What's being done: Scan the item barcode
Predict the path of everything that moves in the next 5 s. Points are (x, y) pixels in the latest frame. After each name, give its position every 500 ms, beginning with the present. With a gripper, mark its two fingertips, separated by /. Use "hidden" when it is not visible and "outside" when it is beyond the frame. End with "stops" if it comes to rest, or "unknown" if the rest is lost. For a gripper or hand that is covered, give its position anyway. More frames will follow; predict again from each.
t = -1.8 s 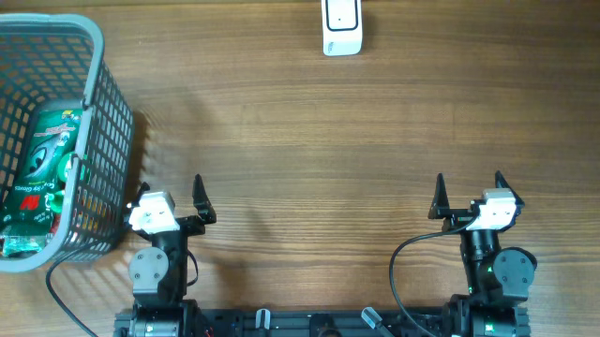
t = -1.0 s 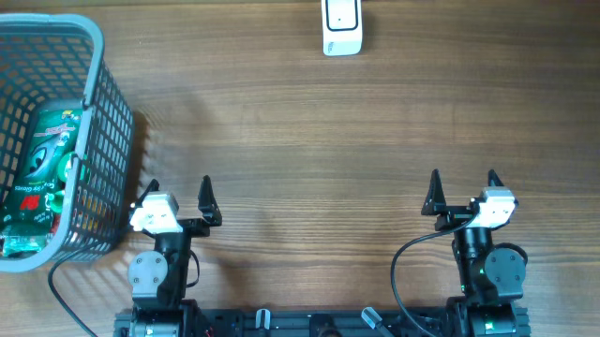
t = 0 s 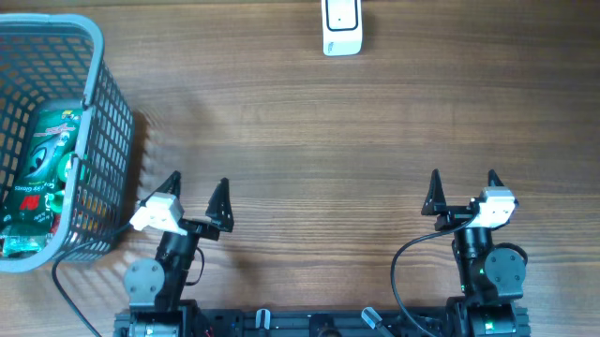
red sauce bottle with yellow label: (79, 206) (79, 206) (79, 206) (79, 206) (79, 206) (79, 206) (81, 206) (82, 206) (82, 204) (76, 207) (28, 168)
robot's left gripper: (177, 172)/(223, 178) (190, 168)/(232, 188) (112, 137)/(172, 127) outside/(58, 80) outside/(3, 116) (0, 189)/(41, 146) (44, 210)/(82, 170) (65, 214)/(91, 187) (72, 204)/(82, 193) (70, 204)/(81, 191) (0, 167)/(13, 149)

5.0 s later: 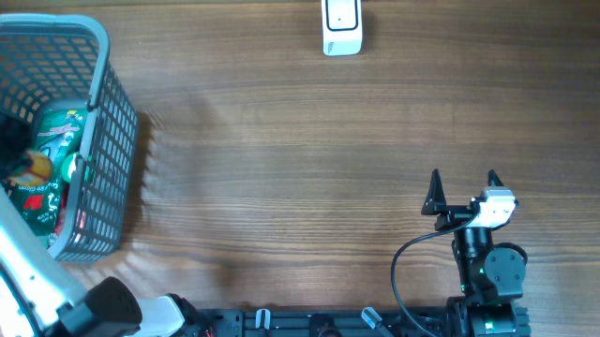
red sauce bottle with yellow label: (28, 168) hidden hidden (296, 141) (293, 150) (299, 158) stops
robot's left gripper: (0, 167)/(13, 149) (54, 79)/(75, 64) (277, 93)/(295, 95) (289, 130)/(301, 138) (313, 146)/(339, 169) (323, 122)/(359, 147) (40, 65)/(94, 23) outside/(27, 104) (54, 178)/(92, 143) (59, 182)/(95, 148) (63, 186)/(98, 152)

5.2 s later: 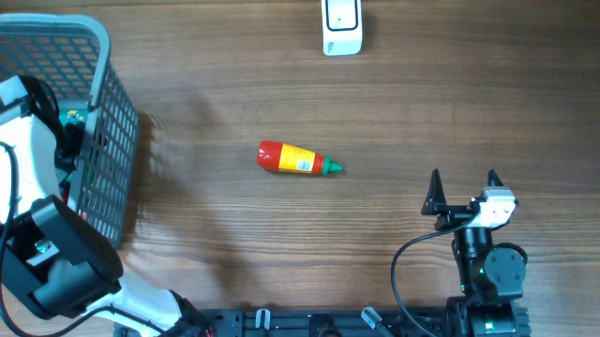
small jar with green lid: (78, 168) (78, 168) (78, 168) (79, 161) (85, 123) (91, 84) (296, 90) (304, 97) (285, 101) hidden hidden
robot's left gripper: (65, 185)/(97, 153) (69, 182)/(96, 156) (74, 182)/(97, 160) (75, 181)/(97, 160) (43, 162)/(66, 138) (7, 106)/(49, 79) (282, 84)/(314, 86) (279, 90)/(310, 88) (269, 102)/(289, 79) (273, 113)/(278, 84) (274, 125)/(280, 98)

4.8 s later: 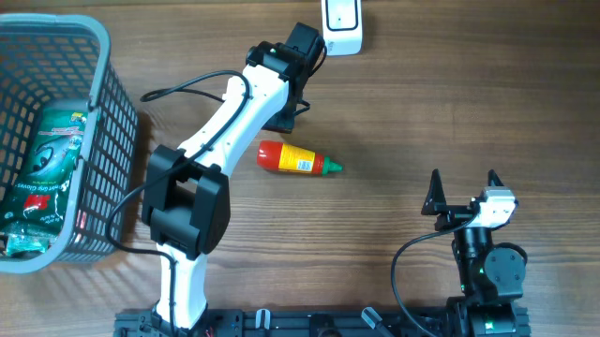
robot's left gripper: (273, 124)/(279, 98) (276, 121)/(282, 95) (258, 121)/(269, 97) (253, 126)/(272, 87) (187, 66)/(225, 19) outside (3, 96)/(73, 99) outside/(37, 113) (20, 155)/(76, 145) (51, 169)/(99, 161) (70, 163)/(70, 163)

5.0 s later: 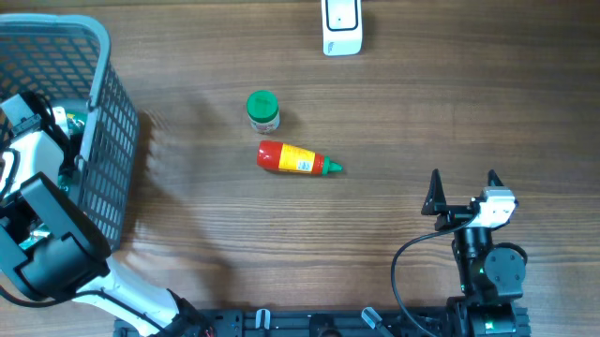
green 3M gloves package: (47, 174) hidden hidden (336, 92) (360, 108) (387, 123) (374, 136) (361, 149) (353, 157) stops
robot's left gripper: (70, 163)/(70, 163) outside (13, 89)/(13, 89) (319, 102)/(319, 103) (358, 101)/(358, 100) (387, 111)/(387, 111) (367, 130)/(370, 127) (333, 140)/(359, 112) (298, 99)/(336, 80) (106, 97)/(167, 69) outside

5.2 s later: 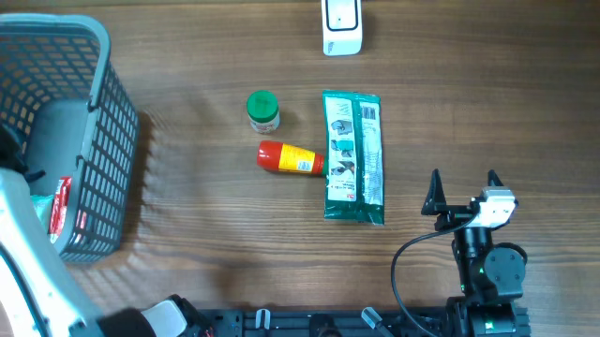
small teal packet: (29, 226) (29, 226) hidden hidden hidden hidden hidden (22, 191) (115, 170) (207, 149) (262, 137)
slim red packet: (60, 210) (60, 210) (60, 210) (60, 210) (60, 210) (60, 210) (63, 210) hidden hidden hidden (78, 213)
small red and white pack: (75, 220) (75, 220) (75, 220) (75, 220) (75, 220) (75, 220) (81, 221) (92, 219) stops
robot's left gripper: outside outside/(22, 155) (17, 223)/(46, 182) (17, 247)/(37, 204) (25, 240)/(44, 198) (33, 220)/(38, 210) (42, 211)/(42, 211) (41, 173)/(41, 173) outside (212, 105)/(212, 105) (259, 151)/(259, 151)

